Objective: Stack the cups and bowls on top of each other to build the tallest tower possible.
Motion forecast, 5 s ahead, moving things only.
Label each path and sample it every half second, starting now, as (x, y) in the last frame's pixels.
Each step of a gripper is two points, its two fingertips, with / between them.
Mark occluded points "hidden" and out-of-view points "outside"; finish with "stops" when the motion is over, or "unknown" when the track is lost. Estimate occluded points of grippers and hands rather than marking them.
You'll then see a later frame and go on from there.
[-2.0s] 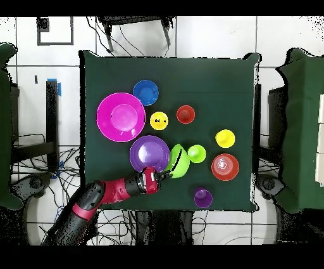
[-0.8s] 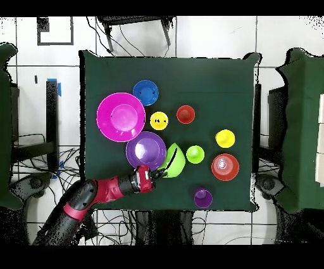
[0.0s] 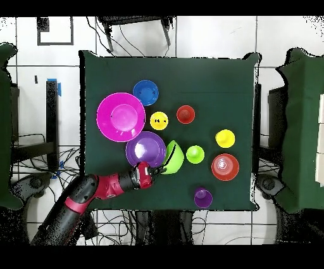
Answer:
green bowl: (173, 157) (172, 158) (171, 157) (171, 156) (172, 156) (170, 155) (169, 154) (168, 155) (166, 155) stops
gripper: (166, 167)/(166, 167) (165, 168)/(165, 168) (164, 167)/(164, 167) (163, 166)/(163, 166) (165, 166)/(165, 166) (162, 163)/(162, 163) (160, 161)/(160, 161) (160, 162)/(160, 162) (157, 161)/(157, 161) stops

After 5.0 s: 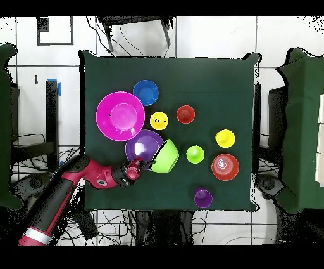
green bowl: (165, 156) (164, 158) (160, 162) (160, 162) (160, 161) (162, 160) (160, 154) (159, 152) (158, 153) (157, 155) (157, 157)
gripper: (156, 161)/(156, 161) (154, 161)/(154, 161) (152, 162)/(152, 162) (152, 159)/(152, 159) (153, 158)/(153, 158) (156, 157)/(156, 157) (156, 156)/(153, 156) (155, 154)/(152, 154) (154, 157)/(151, 157) (150, 159)/(148, 159) (148, 161)/(147, 161)

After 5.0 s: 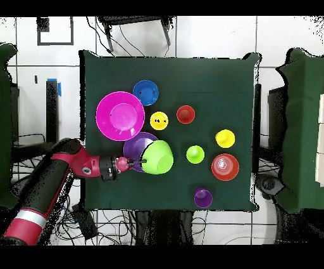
green bowl: (157, 157) (157, 158) (155, 160) (154, 163) (153, 165) (153, 168) (148, 171) (143, 175) stops
gripper: (148, 161)/(147, 161) (146, 165)/(146, 165) (144, 167)/(144, 167) (143, 170)/(143, 170) (142, 170)/(142, 170) (140, 169)/(142, 169) (135, 170)/(137, 171) (124, 172)/(127, 173) (121, 171)/(124, 171) (124, 170)/(127, 170) (124, 175)/(126, 175)

